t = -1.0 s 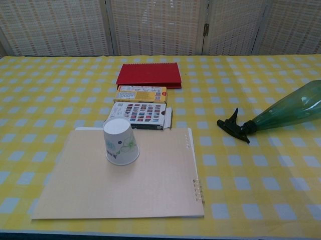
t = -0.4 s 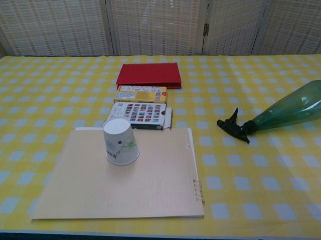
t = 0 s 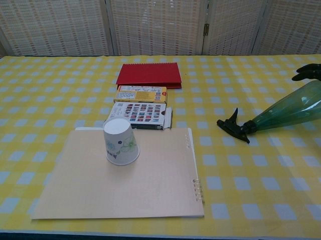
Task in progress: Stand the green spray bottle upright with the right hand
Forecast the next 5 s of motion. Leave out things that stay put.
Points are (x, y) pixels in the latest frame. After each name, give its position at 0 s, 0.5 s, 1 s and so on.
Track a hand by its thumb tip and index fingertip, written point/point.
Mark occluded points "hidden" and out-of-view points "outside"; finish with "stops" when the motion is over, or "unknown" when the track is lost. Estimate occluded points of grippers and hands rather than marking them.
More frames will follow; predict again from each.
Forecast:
green spray bottle: (286, 110) (286, 110) (286, 110) (281, 106) (275, 82) (278, 59) (278, 76) (280, 81) (288, 84) (289, 84) (291, 85)
right robot hand: (320, 114)/(292, 79) (295, 127)/(260, 94) (286, 130)/(254, 98) (277, 120)/(259, 104) (269, 88)/(257, 68) (278, 43)/(276, 23) (279, 63)/(277, 44) (284, 74)/(281, 51) (294, 84)/(282, 58) outside outside

